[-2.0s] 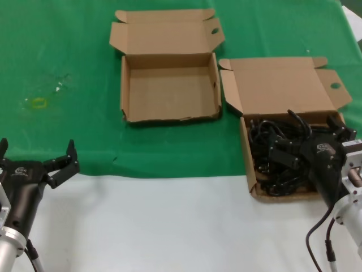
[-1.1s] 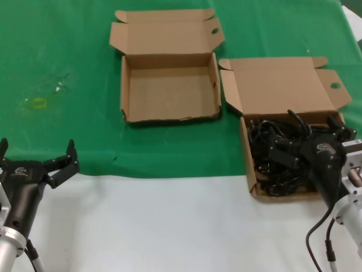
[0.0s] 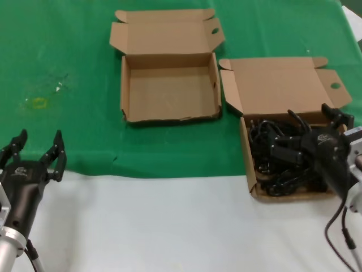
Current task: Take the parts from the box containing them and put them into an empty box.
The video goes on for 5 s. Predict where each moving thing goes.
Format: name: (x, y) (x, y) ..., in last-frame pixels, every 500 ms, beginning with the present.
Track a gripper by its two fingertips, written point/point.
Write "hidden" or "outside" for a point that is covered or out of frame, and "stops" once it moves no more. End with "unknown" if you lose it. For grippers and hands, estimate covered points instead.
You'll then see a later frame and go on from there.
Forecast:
black bundled power cord: (296, 138) (296, 138) (296, 138) (296, 138) (296, 138) (296, 138) (296, 138) (296, 139) (290, 134) (274, 117) (259, 100)
robot's left gripper: (18, 138)/(57, 137) (31, 135)/(46, 135) (36, 134)/(42, 134) stops
robot's right gripper: (270, 128)/(323, 108) (270, 129)/(309, 91) (292, 165)/(301, 110) (306, 177)/(292, 123) (299, 168)/(283, 118) (292, 166)/(277, 117) (290, 167)/(277, 125) (288, 162)/(279, 132) (284, 152)/(281, 140) (287, 134)/(285, 126) (254, 106)/(253, 99)

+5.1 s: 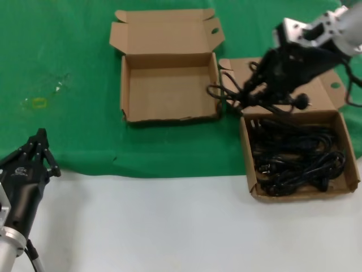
black bundled power cord: (256, 96) (214, 84) (188, 75) (175, 75) (168, 78) (169, 88) (170, 103) stops
robot's left gripper: (37, 134)/(41, 134) (37, 134)/(41, 134) (37, 134)/(41, 134) (37, 134)/(41, 134) (37, 134)/(41, 134) (37, 134)/(41, 134) (37, 134)/(41, 134) (36, 134)/(42, 134) (30, 135)/(48, 135) (17, 139)/(58, 137) (6, 143)/(66, 141)
robot's right gripper: (243, 103)/(242, 95) (197, 88)/(196, 81) (176, 79)/(175, 72) (159, 81)/(158, 73) (157, 85)/(156, 78) (157, 84)/(156, 73) (155, 85)/(153, 62) (158, 94)/(156, 51) (140, 118)/(144, 67) (123, 136)/(142, 87) (136, 136)/(170, 96)

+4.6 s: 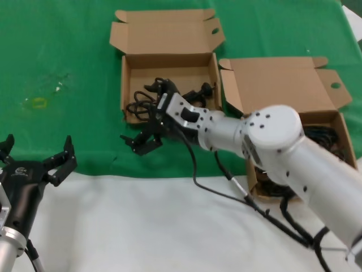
robot's left gripper: (16, 139)/(59, 138) (4, 143)/(67, 142) stops
robot's right gripper: (123, 137)/(146, 89) (143, 135)/(179, 97) (193, 130)/(238, 106) (259, 131)/(312, 118) (268, 131)/(323, 120) stops

